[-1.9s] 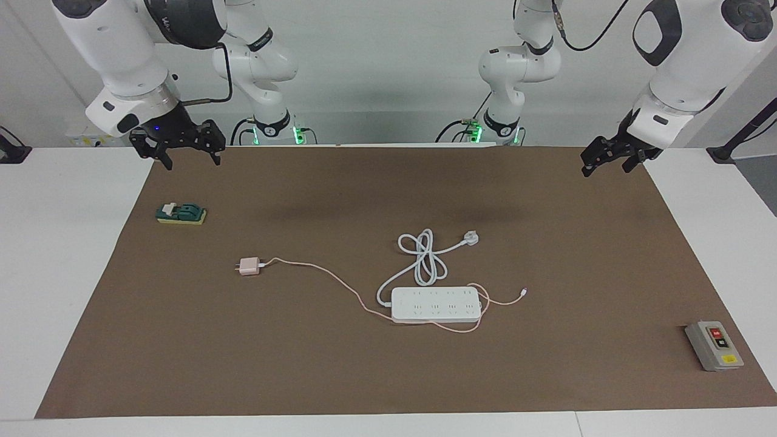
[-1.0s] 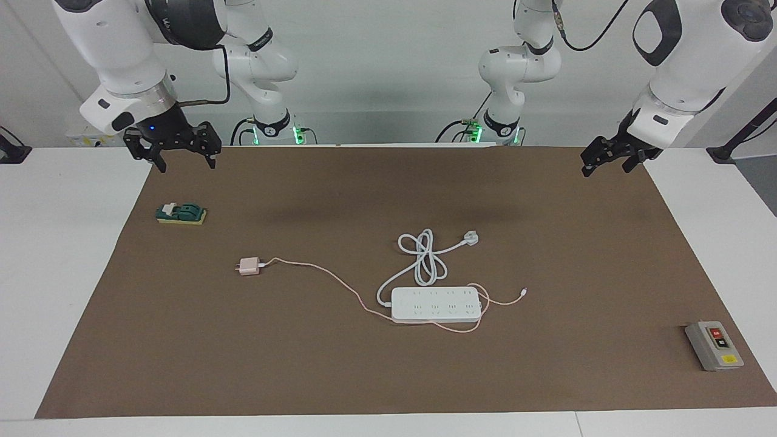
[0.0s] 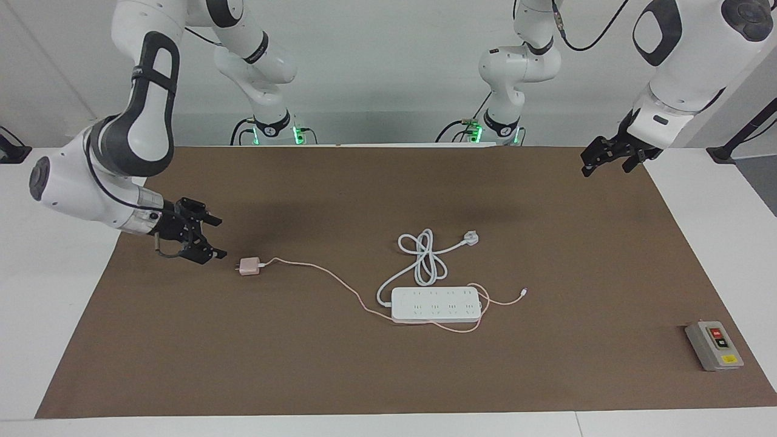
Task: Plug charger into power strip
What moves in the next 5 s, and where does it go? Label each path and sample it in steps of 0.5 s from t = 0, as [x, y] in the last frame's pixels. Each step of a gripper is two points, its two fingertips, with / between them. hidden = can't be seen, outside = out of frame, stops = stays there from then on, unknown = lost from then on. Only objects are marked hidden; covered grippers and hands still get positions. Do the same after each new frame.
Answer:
pink charger with cable: [249, 266] [249, 266] [249, 266] [249, 266] [254, 266] [265, 266] [338, 245] [411, 223] [448, 213] stops
robot's left gripper: [588, 173]/[625, 169] [588, 173]/[625, 169] [588, 173]/[625, 169] [588, 173]/[625, 169] [588, 173]/[625, 168] [588, 173]/[625, 168] [588, 173]/[625, 168] [581, 173]/[617, 170] [574, 186]/[599, 194] [564, 212]/[572, 230] [544, 221]/[534, 238]
robot's right gripper: [220, 225]/[224, 255] [235, 247]/[235, 277] [247, 255]/[247, 285] [253, 256]/[254, 282] [256, 261]/[256, 275] [271, 262]/[272, 278] [339, 245]/[342, 263] [423, 221]/[428, 238] [449, 208]/[455, 225] stops

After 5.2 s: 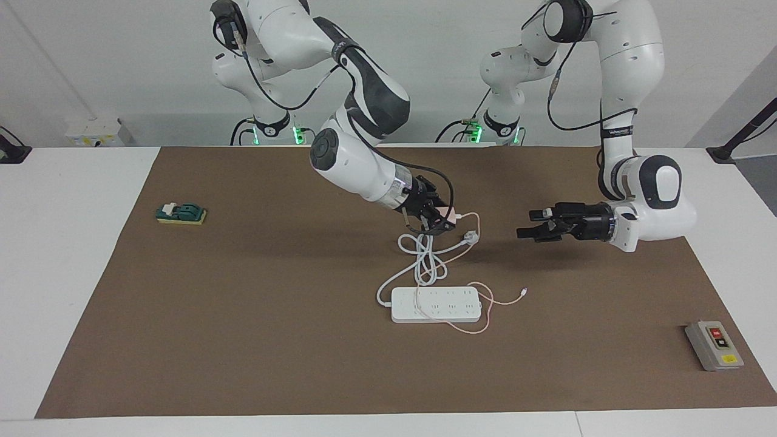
pink charger with cable: [447, 215] [447, 216] [446, 217] [446, 217] [446, 217] [446, 217] [447, 217] [450, 216] [470, 217] [539, 232] [579, 255]
robot's left gripper: [531, 216]/[519, 233] [495, 211]/[482, 232] [472, 217]/[464, 241] [455, 212]/[449, 236] [453, 207]/[445, 230] [451, 202]/[443, 224] [445, 207]/[440, 220] [445, 209]/[443, 216] [466, 209]/[465, 217] [534, 224]/[537, 232] [576, 246]/[583, 253]
robot's right gripper: [447, 211]/[451, 228] [446, 211]/[451, 228] [445, 212]/[449, 229] [445, 212]/[449, 229] [445, 212]/[449, 229] [445, 212]/[449, 229] [445, 212]/[450, 229] [447, 210]/[452, 227] [439, 205]/[446, 238] [389, 222]/[391, 257] [291, 217]/[314, 237]

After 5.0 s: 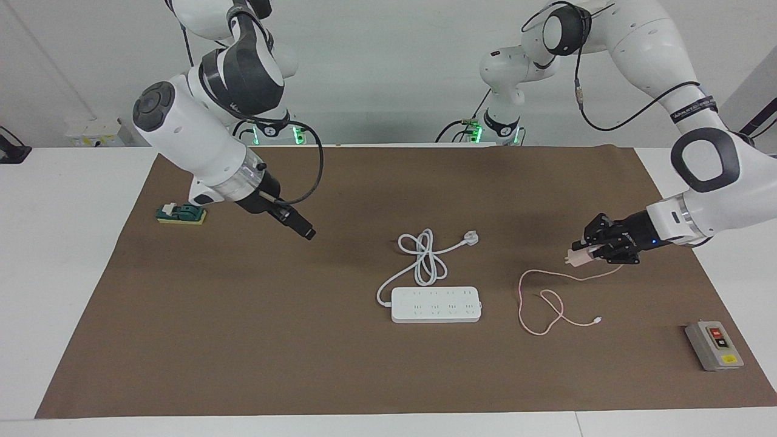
pink charger with cable: [580, 256] [541, 278] [510, 286] [488, 290] [478, 290] [475, 289] [474, 287] stops
robot's left gripper: [575, 248]/[582, 256] [535, 278]/[544, 287] [513, 281]/[520, 291] [488, 286]/[493, 296] [481, 288]/[485, 298] [481, 287]/[485, 296] [479, 284]/[483, 293] stops
robot's right gripper: [287, 217]/[311, 235] [214, 216]/[256, 215] [184, 167]/[227, 165] stops

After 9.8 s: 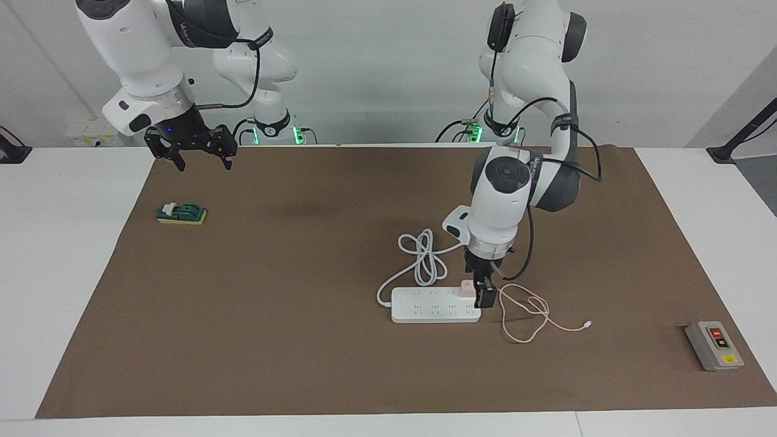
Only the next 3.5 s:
robot's left gripper: [470, 274]/[479, 305] [505, 229]/[530, 261] [571, 191]/[614, 209] [588, 184]/[627, 182] [601, 178]/[638, 173] [593, 169]/[632, 164] [596, 151]/[634, 146] [595, 156]/[633, 151]

